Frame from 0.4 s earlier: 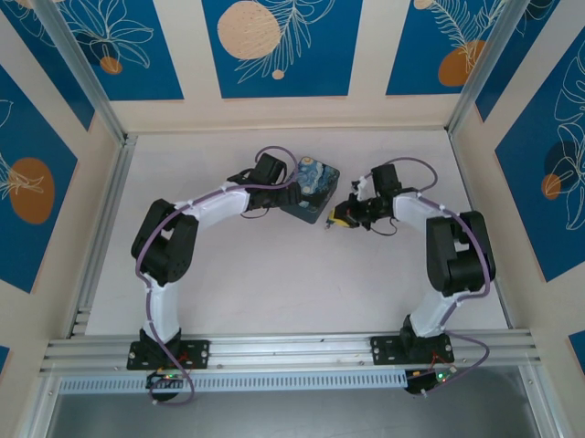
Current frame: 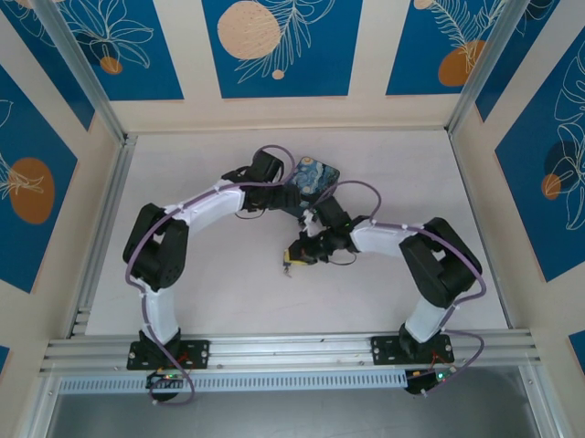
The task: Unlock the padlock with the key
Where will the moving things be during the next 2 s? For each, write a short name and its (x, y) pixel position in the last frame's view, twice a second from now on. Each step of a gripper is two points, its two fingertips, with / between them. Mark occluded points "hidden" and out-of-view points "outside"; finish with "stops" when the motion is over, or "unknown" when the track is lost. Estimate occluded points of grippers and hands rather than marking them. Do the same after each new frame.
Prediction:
robot's left gripper: (265, 204)/(294, 201) (256, 195)/(286, 190) (217, 190)/(251, 186) (163, 203)/(199, 200) (155, 214)/(188, 209)
robot's right gripper: (289, 258)/(290, 259) (290, 257)/(304, 262) (330, 213)/(354, 221) (387, 192)/(418, 203) (382, 201)/(413, 206)

